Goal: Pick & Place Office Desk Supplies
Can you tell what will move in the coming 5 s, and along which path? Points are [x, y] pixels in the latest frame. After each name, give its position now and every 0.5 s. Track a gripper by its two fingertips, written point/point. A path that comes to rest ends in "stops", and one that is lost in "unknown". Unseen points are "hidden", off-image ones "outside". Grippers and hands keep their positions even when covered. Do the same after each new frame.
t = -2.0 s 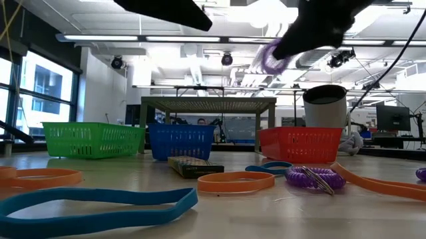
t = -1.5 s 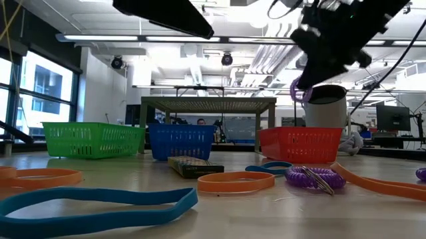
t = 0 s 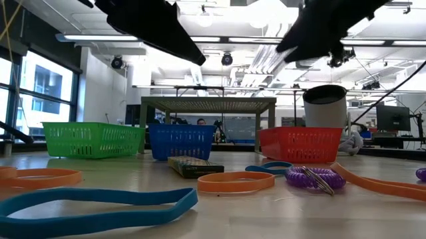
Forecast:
blue rubber band: [270, 169] [270, 169] [270, 169] [270, 169] [269, 169] [269, 169] [269, 169] [268, 163] [266, 129] [233, 27] [237, 26]
robot's left gripper: [203, 62]/[199, 59] [203, 61]/[200, 57] [191, 55]/[186, 47] [146, 27]/[126, 1] [135, 39]/[109, 14] [144, 39]/[123, 14] [141, 38]/[118, 13] [141, 39]/[118, 13] [164, 37]/[156, 24] [197, 45]/[198, 39] [227, 31]/[233, 8]
robot's right gripper: [276, 52]/[283, 60] [305, 23]/[301, 39] [301, 19]/[291, 35] [283, 91]/[272, 95] [269, 152]/[261, 146] [274, 173]/[265, 166] [274, 175]/[272, 173] [263, 161]/[263, 161] [255, 119]/[255, 118] [226, 26]/[226, 26] [223, 25]/[223, 25]

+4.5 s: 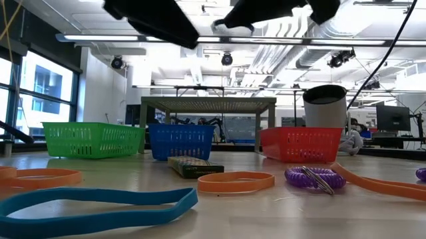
blue rubber band: [233, 27] [237, 26] [240, 27] [242, 28] [236, 30] [231, 32] [218, 40] [191, 81] hidden hidden hidden
robot's left gripper: [197, 45]/[198, 39] [227, 31]/[233, 8] [220, 41]/[227, 22] [221, 42]/[228, 24] [222, 39]/[227, 28] [221, 39]/[221, 38] [216, 44]/[216, 44] [185, 89]/[185, 89] [179, 116]/[179, 116] [174, 127]/[178, 126] [113, 79]/[109, 71]
robot's right gripper: [226, 26]/[226, 26] [223, 25]/[223, 25] [228, 8]/[228, 8] [226, 10]/[226, 10] [226, 10]/[226, 10] [227, 16]/[227, 16] outside outside outside [253, 2]/[251, 14] [244, 17]/[242, 27]

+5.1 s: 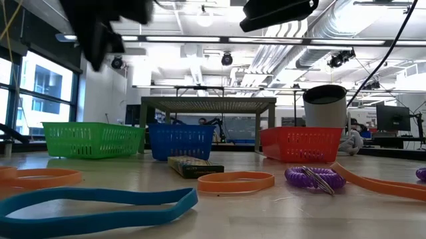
blue coil keychain: hidden hidden hidden hidden hidden hidden hidden hidden hidden [83, 86] [187, 35]
robot's left gripper: [95, 70]/[87, 60] [1, 56]/outside outside outside outside outside outside outside outside [118, 76]/[118, 76] [209, 32]/[209, 32]
robot's right gripper: [244, 17]/[241, 29] [242, 11]/[239, 26] [239, 12]/[236, 26] [237, 14]/[234, 29] [236, 13]/[233, 28] [235, 12]/[233, 27] [236, 12]/[233, 27] [236, 12]/[233, 27] [232, 11]/[231, 27] [224, 14]/[225, 29] [217, 23]/[229, 33]

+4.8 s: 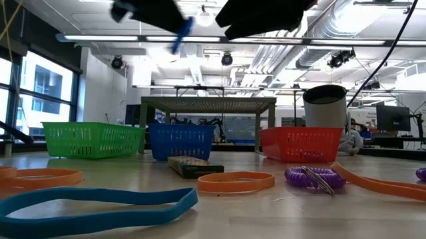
blue coil keychain: [182, 35] [194, 35] [207, 35] [219, 35] [221, 32] [241, 43] [266, 66] hidden hidden hidden hidden
robot's left gripper: [189, 32]/[189, 32] [224, 29]/[224, 29] [228, 19]/[228, 19] [231, 12]/[231, 12] [231, 11]/[233, 10] outside [173, 23]/[168, 18] [87, 58]/[60, 44] [76, 62]/[47, 49] [23, 86]/outside [1, 114]/outside
robot's right gripper: [218, 24]/[226, 36] [215, 32]/[230, 41] [206, 30]/[221, 40] [213, 37]/[214, 37] [214, 38]/[214, 39] [230, 65]/[231, 65] [289, 77]/[289, 77] [305, 108]/[306, 108] [290, 122]/[295, 120] [284, 102]/[294, 101] [282, 72]/[289, 80]

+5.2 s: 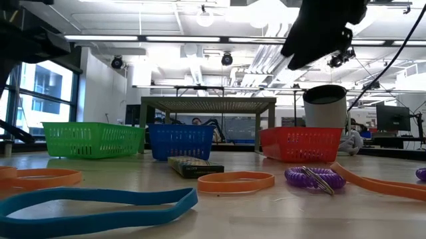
orange rubber band: [4, 173] [4, 173] [4, 173] [8, 162] [30, 109] [52, 56] [126, 75] [184, 102] [188, 117] hidden hidden
robot's left gripper: outside outside outside outside outside [39, 95]/[39, 95] [172, 39]/[172, 39] [187, 97]/[187, 97] [181, 122]/[181, 122] [182, 120]/[182, 121] [180, 90]/[182, 89]
robot's right gripper: [283, 57]/[289, 69] [292, 35]/[299, 53] [300, 19]/[307, 41] [286, 23]/[294, 48] outside/[272, 25] outside/[263, 9] outside [275, 1]/[261, 22] outside/[252, 24] outside/[252, 28] [260, 6]/[252, 32]

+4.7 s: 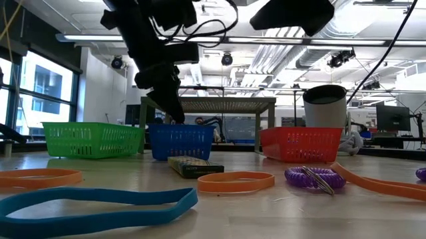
purple coil keychain: [423, 175] [423, 175] [423, 175] [423, 175] [423, 175] [424, 175] [415, 171] [357, 119] [284, 44] [293, 106] hidden
robot's left gripper: [183, 118]/[183, 120] [163, 55]/[162, 47] [46, 7]/outside [33, 42]/outside [33, 44]/outside [33, 43]/outside [34, 42]/outside [128, 19]/[111, 14] [147, 16]/[132, 8] [138, 15]/[121, 6] [124, 16]/[104, 3]
robot's right gripper: outside/[251, 26] [268, 19]/[258, 43] [390, 87]/[372, 109] outside outside outside outside [330, 84]/[330, 84] [287, 41]/[287, 41] [298, 104]/[298, 104] [297, 119]/[299, 117]

